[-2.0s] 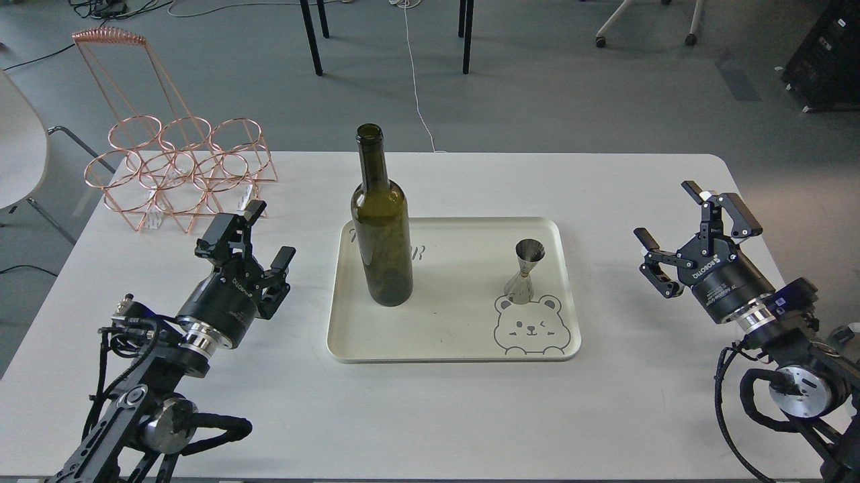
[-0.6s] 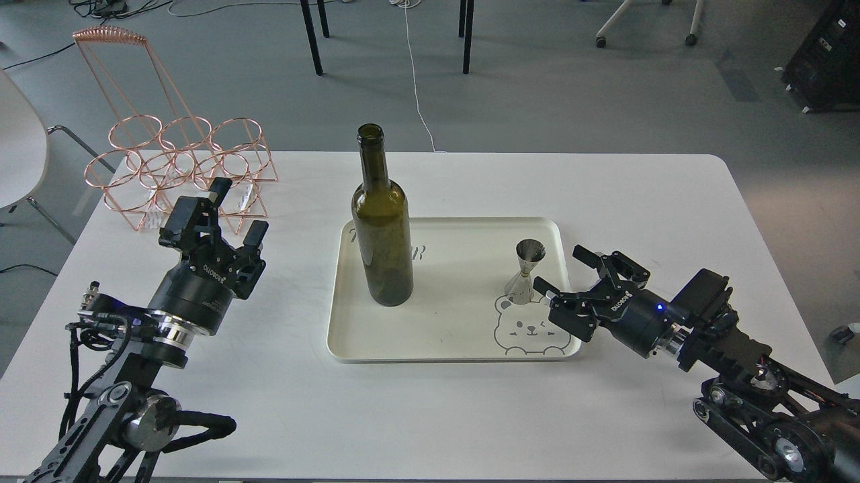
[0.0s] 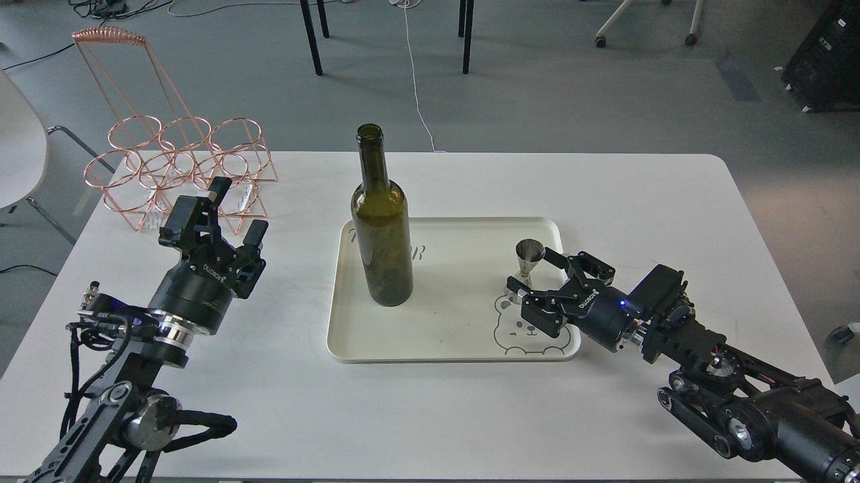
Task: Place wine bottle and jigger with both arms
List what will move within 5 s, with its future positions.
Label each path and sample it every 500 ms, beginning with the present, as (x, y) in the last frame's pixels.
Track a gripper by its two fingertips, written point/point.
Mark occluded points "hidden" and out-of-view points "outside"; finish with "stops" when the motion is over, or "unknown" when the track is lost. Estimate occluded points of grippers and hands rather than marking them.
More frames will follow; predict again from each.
steel jigger: (524, 271) (526, 269) (561, 238) (613, 217) (669, 256) (665, 258) (665, 258) (665, 258) (665, 258) hidden hidden
robot's left gripper: (223, 178)/(261, 217) (223, 177)/(262, 216) (223, 177)/(262, 216) (223, 171)/(262, 211) (224, 170)/(264, 209) (224, 170)/(264, 209) (223, 170)/(263, 209) (194, 156)/(238, 193) (211, 146)/(232, 176) (330, 198)/(295, 165) (380, 177)/(345, 140)
robot's right gripper: (508, 283)/(539, 257) (500, 276)/(517, 262) (505, 265)/(511, 260) (600, 213)/(608, 209) (655, 251)/(665, 247) (638, 258)/(678, 244) (690, 289)/(737, 271) (682, 160)/(692, 186) (631, 119)/(603, 168) (623, 162)/(596, 207) (624, 160)/(597, 206)

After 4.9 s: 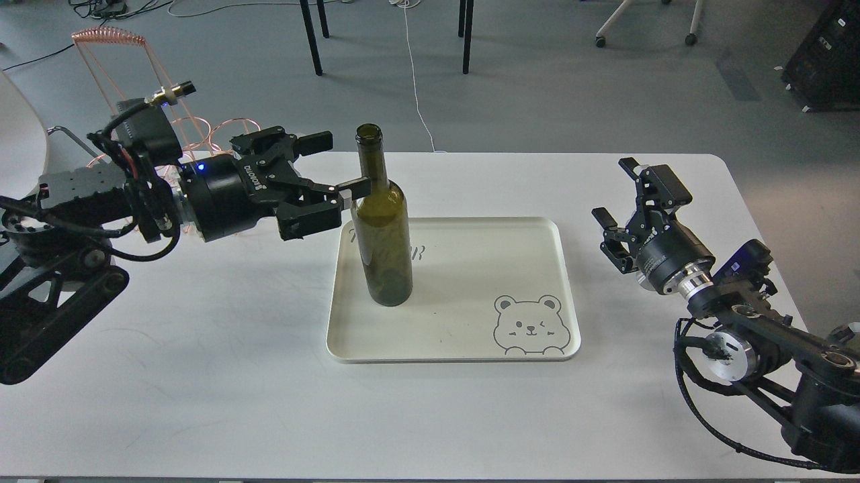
dark green wine bottle: (382, 227) (382, 227) (382, 226) (317, 131) (195, 77) (185, 82) (188, 89) (187, 90) (187, 92) (193, 103) (208, 131)
robot's left gripper: (375, 180)/(340, 141) (406, 175)/(377, 146) (392, 154)/(388, 150) (325, 36)/(320, 33) outside outside outside outside outside outside (189, 36)/(183, 35)
robot's right gripper: (624, 160)/(597, 206) (625, 161)/(597, 207) (623, 164)/(596, 209) (623, 164)/(597, 209) (617, 167)/(594, 212) (614, 169)/(591, 213) stops

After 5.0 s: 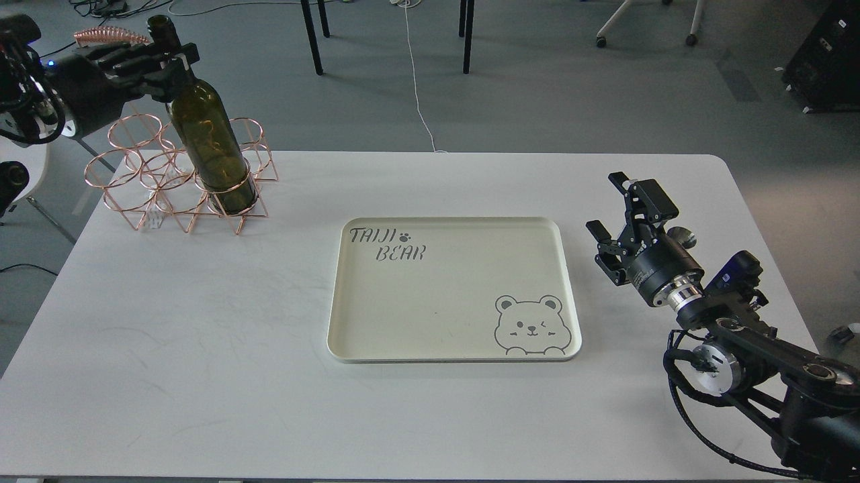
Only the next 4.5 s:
dark green wine bottle: (208, 131) (214, 144) (218, 151) (220, 148) (220, 148) (219, 152) (210, 154) stops
robot's left gripper: (189, 37)/(184, 36) (205, 67)/(192, 64) (217, 76)/(180, 69) (221, 76)/(174, 68) (217, 69)/(196, 67) (205, 77)/(205, 77) (216, 77)/(170, 71) (208, 77)/(161, 71) (152, 107)/(111, 113) (187, 138)/(219, 179)
robot's right gripper: (614, 175)/(591, 219) (613, 175)/(590, 220) (612, 175)/(589, 220) (611, 176)/(588, 220) (610, 178)/(588, 222) (609, 178)/(587, 222) (610, 178)/(587, 222) (610, 179)/(588, 223) (617, 169)/(593, 214) (623, 144)/(592, 188)

